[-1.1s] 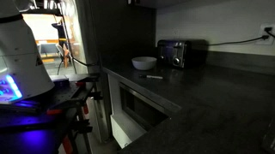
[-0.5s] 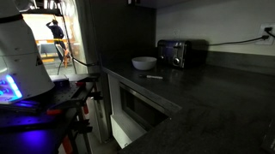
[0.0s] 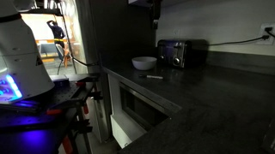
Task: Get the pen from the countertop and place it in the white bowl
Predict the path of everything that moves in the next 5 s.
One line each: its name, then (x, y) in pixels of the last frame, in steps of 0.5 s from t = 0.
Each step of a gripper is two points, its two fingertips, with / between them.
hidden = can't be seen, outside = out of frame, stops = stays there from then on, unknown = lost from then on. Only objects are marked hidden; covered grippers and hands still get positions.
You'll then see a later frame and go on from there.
white marker pen with black cap: (151, 77) (151, 77) (151, 77) (151, 77) (151, 77) (152, 74) (153, 66) (147, 61) (141, 56) (140, 55) hidden
gripper: (156, 29)/(152, 29) (160, 62)/(160, 58) (156, 77)/(158, 72) (156, 77)/(159, 72) (157, 79)/(159, 76) (159, 77)/(159, 76) (163, 65)/(162, 64) (160, 53)/(158, 52) (147, 53)/(146, 52) (147, 53)/(146, 52) (153, 51)/(147, 48)

